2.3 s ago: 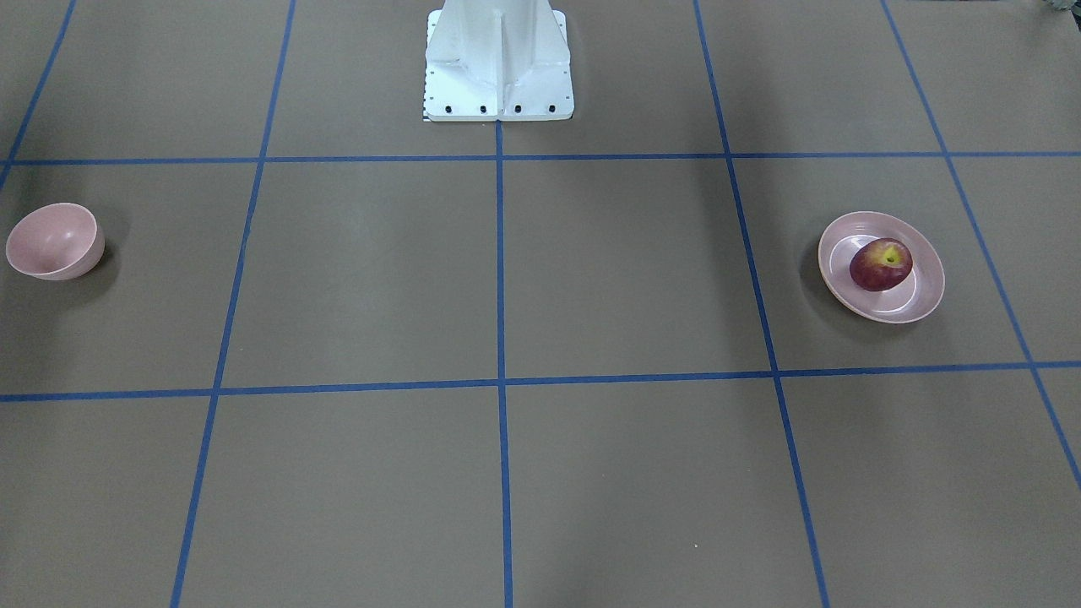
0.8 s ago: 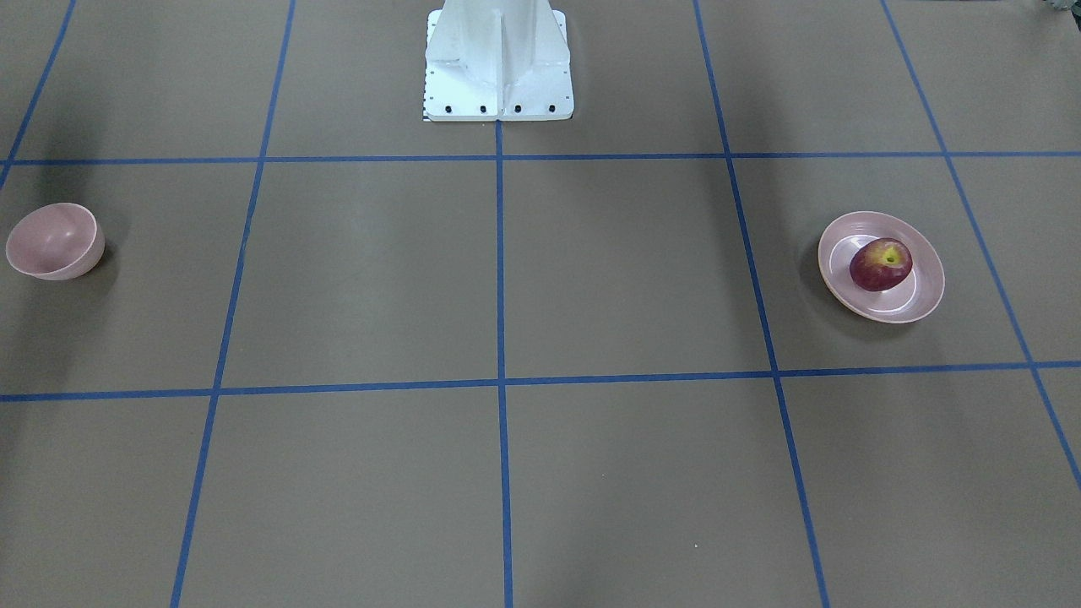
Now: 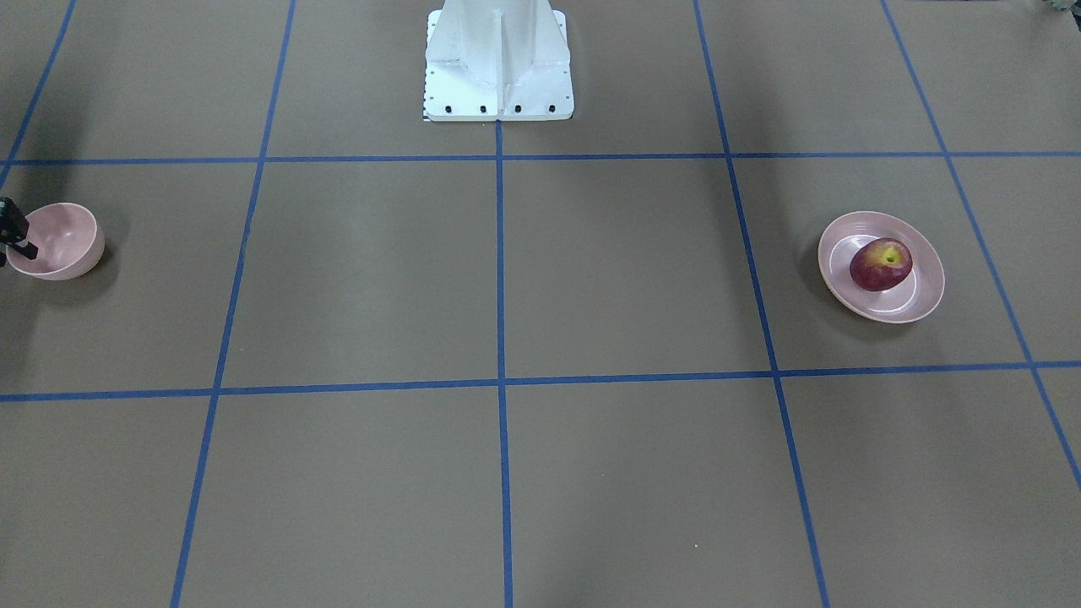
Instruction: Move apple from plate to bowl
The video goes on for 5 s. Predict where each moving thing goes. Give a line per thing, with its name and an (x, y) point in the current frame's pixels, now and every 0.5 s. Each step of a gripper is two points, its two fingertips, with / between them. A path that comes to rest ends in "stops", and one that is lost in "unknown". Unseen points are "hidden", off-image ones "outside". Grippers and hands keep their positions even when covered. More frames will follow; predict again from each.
small pink bowl: (54, 241) (73, 253) (93, 265) (180, 271) (320, 273) (460, 275) (490, 268) (503, 260) stops
robot's left gripper: outside outside outside outside outside outside outside outside outside outside/(1070, 175) outside/(1017, 195)
robot's right gripper: (41, 254)/(3, 263) (40, 254)/(38, 254) (59, 267)/(57, 267) (135, 311)/(132, 312) (306, 326)/(304, 326) (437, 293)/(435, 293) (475, 270)/(472, 270) (490, 267)/(462, 268) (439, 275)/(372, 275) (213, 326)/(131, 334) outside

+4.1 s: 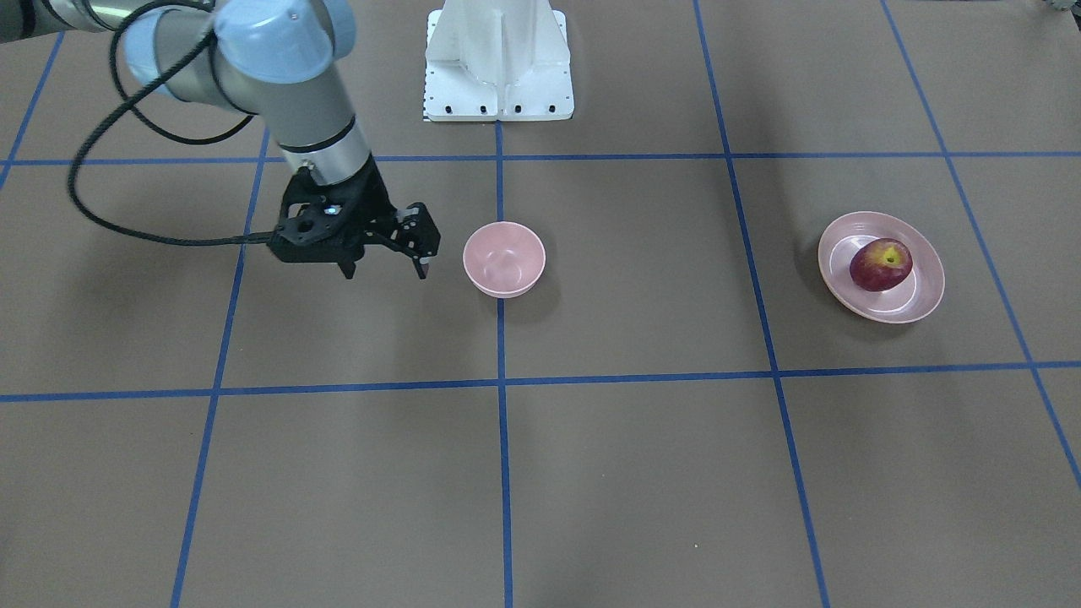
red apple: (880, 265) (880, 265) (880, 265) (880, 265) (880, 265) (880, 265) (880, 265) (880, 265) (875, 261) (860, 253) (791, 272)
robot's left gripper: outside outside/(1062, 178) (1075, 209)/(1010, 196) (1004, 219)/(940, 209) (944, 236)/(884, 226) (925, 258)/(867, 247) (909, 271)/(852, 260) (904, 271)/(849, 261) (896, 272)/(849, 262) (880, 260)/(833, 247) (813, 275)/(765, 264)
robot's right gripper: (421, 282)/(353, 282) (175, 329)/(91, 339) outside outside outside stops

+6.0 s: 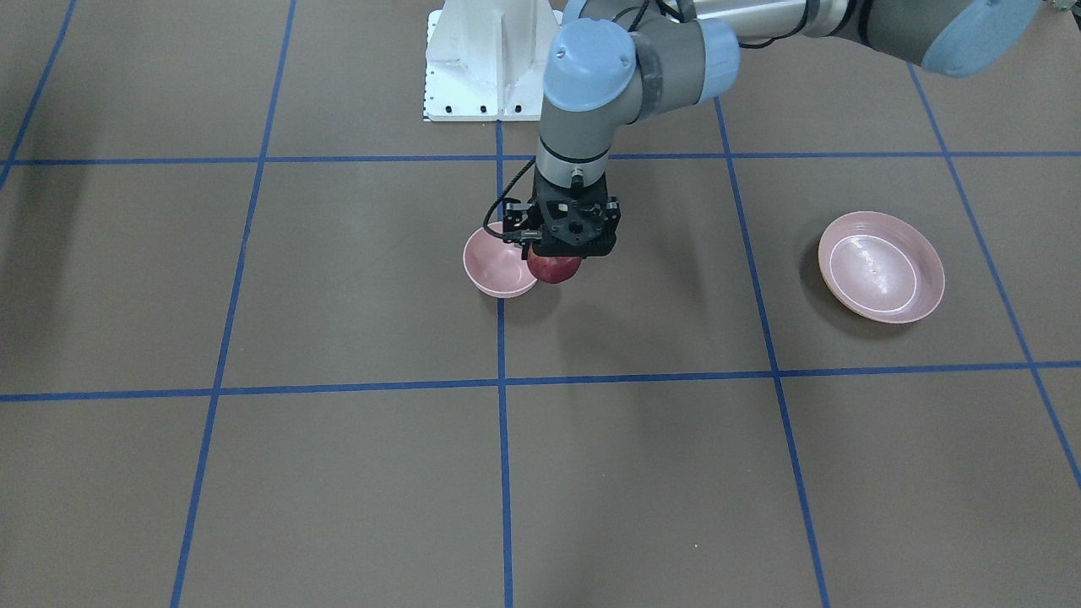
red apple: (554, 258) (513, 252) (507, 256) (503, 261) stops
robot's left gripper: (582, 255)/(530, 255) (538, 248)/(488, 249) (531, 258)/(483, 259) (534, 259)/(477, 259) (537, 245)/(477, 244) (657, 226)/(592, 217) (893, 244)/(822, 226) outside/(1015, 186) outside/(1079, 159) outside outside

